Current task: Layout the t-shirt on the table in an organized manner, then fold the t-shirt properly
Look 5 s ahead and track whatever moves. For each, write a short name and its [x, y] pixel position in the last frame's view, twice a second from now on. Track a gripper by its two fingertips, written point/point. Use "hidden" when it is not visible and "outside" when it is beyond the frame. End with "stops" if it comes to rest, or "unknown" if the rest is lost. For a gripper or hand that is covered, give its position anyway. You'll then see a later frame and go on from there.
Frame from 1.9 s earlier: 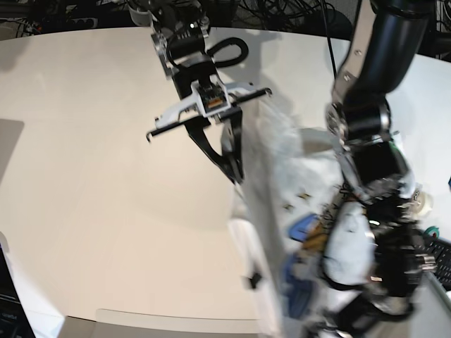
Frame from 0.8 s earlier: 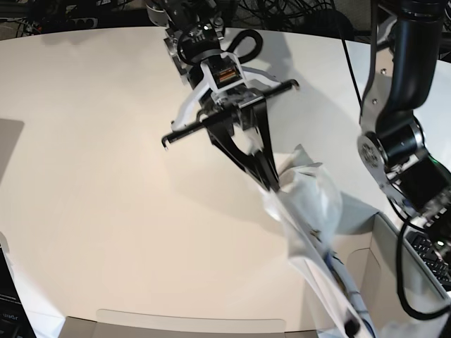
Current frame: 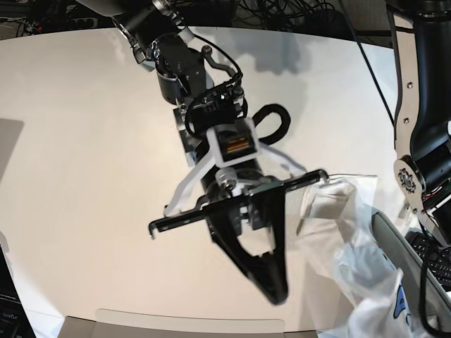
white printed t-shirt: [356, 271] [352, 275] [351, 275] [350, 275] [350, 275] [349, 275] [348, 275] [347, 275] [355, 274] [369, 272] [381, 267]
left gripper: [275, 303]/[286, 300] [248, 286]/[262, 282] [243, 318]/[279, 317] [257, 337]/[299, 337] [288, 337]/[322, 331] [297, 337]/[328, 326] [294, 334]/[325, 323] [303, 332]/[321, 327] [333, 328]/[342, 326] [371, 322]/[379, 318] [406, 319]/[414, 315]

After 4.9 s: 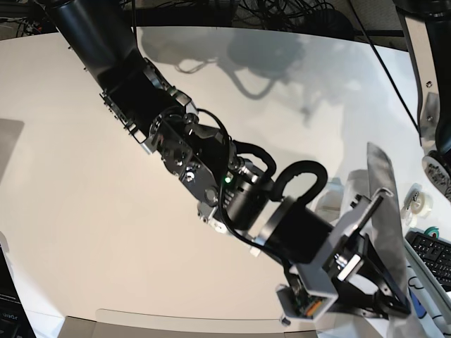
white printed t-shirt: [381, 271] [383, 253] [368, 255] [315, 229] [256, 194] [207, 166] [203, 166] [196, 160] [188, 154] [183, 151] [183, 151]
left gripper: [402, 316]/[409, 311] [425, 333]/[434, 331] [327, 295]/[335, 290] [228, 229]/[235, 224] [145, 162]/[150, 160] [80, 109]/[85, 109] [91, 110]/[95, 109] [71, 107]/[75, 107] [44, 104]/[50, 107] [29, 105]/[44, 117] [80, 131]/[85, 131]
right gripper: outside outside outside outside outside [117, 231]/[120, 238] [93, 212]/[96, 219] [91, 205]/[95, 212] [115, 197]/[118, 204] [199, 168]/[202, 175] [283, 106]/[286, 113]

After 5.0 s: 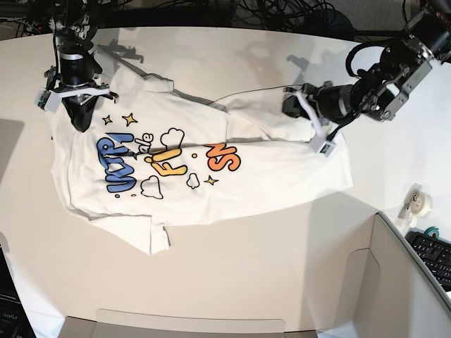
white printed t-shirt: [183, 151] [183, 151] [190, 148] [206, 131] [214, 121] [213, 120] [213, 121] [196, 154] [178, 157] stops
left gripper: [80, 131]/[85, 131] [79, 131]/[84, 131] [77, 144]/[82, 145] [74, 159]/[78, 161] [66, 178]/[70, 180] [109, 191]/[113, 191] [140, 185]/[146, 186] [106, 197]/[111, 199] [74, 199]/[79, 200] [51, 165]/[73, 175] [39, 80]/[46, 80]
right gripper: [283, 106]/[286, 113] [294, 101]/[298, 106] [316, 93]/[320, 97] [339, 57]/[343, 62] [362, 77]/[366, 82] [356, 116]/[362, 121] [359, 130]/[363, 135] [325, 187]/[329, 192] [299, 217]/[304, 223] [329, 189]/[347, 193] [318, 155]/[336, 161]

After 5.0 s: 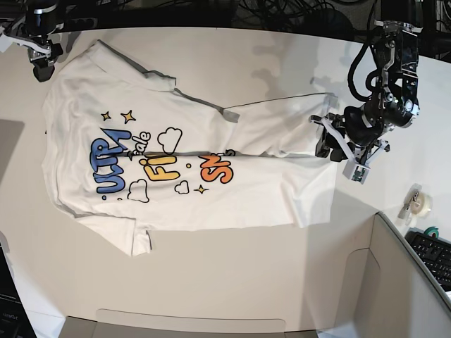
white printed t-shirt: [176, 157] [176, 157] [176, 157] [176, 159] [174, 158] [174, 153] [175, 141] [175, 132] [175, 130] stops
left gripper: [39, 80]/[46, 80] [67, 87]/[73, 87] [94, 97]/[101, 96] [97, 100]/[103, 99] [67, 113]/[73, 111] [55, 114]/[61, 113] [59, 90]/[64, 88] [63, 71]/[69, 69] [69, 67]/[75, 64] [76, 74]/[83, 71] [97, 83]/[104, 79]
right gripper: [318, 155]/[336, 161] [315, 149]/[333, 154] [319, 137]/[337, 142] [311, 125]/[316, 130] [317, 114]/[321, 119] [324, 104]/[329, 109] [330, 93]/[334, 97] [332, 86]/[336, 90] stops

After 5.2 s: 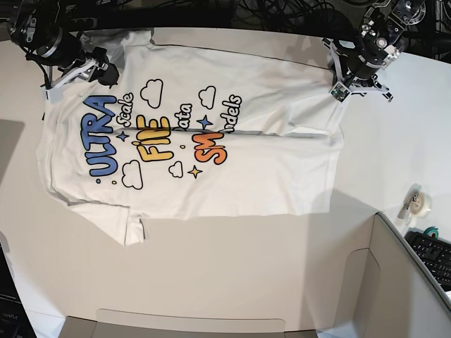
white printed t-shirt: [180, 130] [183, 130] [186, 129] [189, 127] [189, 127] [190, 127] [190, 127] [193, 127] [198, 127] [200, 126] [201, 118]
left gripper: [109, 85]/[116, 82] [119, 77]/[126, 74] [128, 71]/[134, 68] [133, 69]/[139, 66] [133, 69]/[139, 66] [134, 70]/[141, 66] [135, 70]/[142, 66] [142, 70]/[148, 67] [153, 69]/[160, 65] [159, 63]/[166, 59] [173, 3]/[178, 0]
right gripper: [333, 87]/[337, 91] [333, 87]/[337, 91] [329, 79]/[334, 83] [320, 63]/[325, 67] [298, 80]/[310, 87] [223, 103]/[236, 112] [198, 102]/[211, 113] [184, 97]/[193, 106] [168, 103]/[173, 108] [159, 121]/[164, 127] [161, 123]/[166, 129]

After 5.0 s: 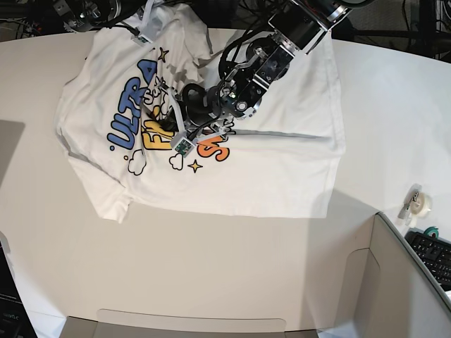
white printed t-shirt: [201, 118] [199, 118] [199, 118] [198, 118] [195, 118] [192, 118] [191, 116] [191, 116] [191, 120] [191, 130] [190, 139]
left gripper: [173, 3]/[178, 0] [133, 6]/[144, 0] [76, 43]/[84, 33] [72, 79]/[78, 70] [60, 95]/[67, 80] [49, 112]/[55, 90] [46, 114]/[53, 88] [51, 115]/[59, 87] [54, 116]/[63, 93] [57, 134]/[64, 119] [59, 152]/[66, 144]
right gripper: [161, 123]/[166, 129] [161, 124]/[166, 130] [162, 124]/[167, 130] [185, 119]/[192, 125] [239, 103]/[252, 110] [294, 88]/[311, 96] [313, 96]/[333, 102] [319, 115]/[339, 120] [321, 141]/[339, 146] [316, 144]/[330, 149] [311, 147]/[320, 152]

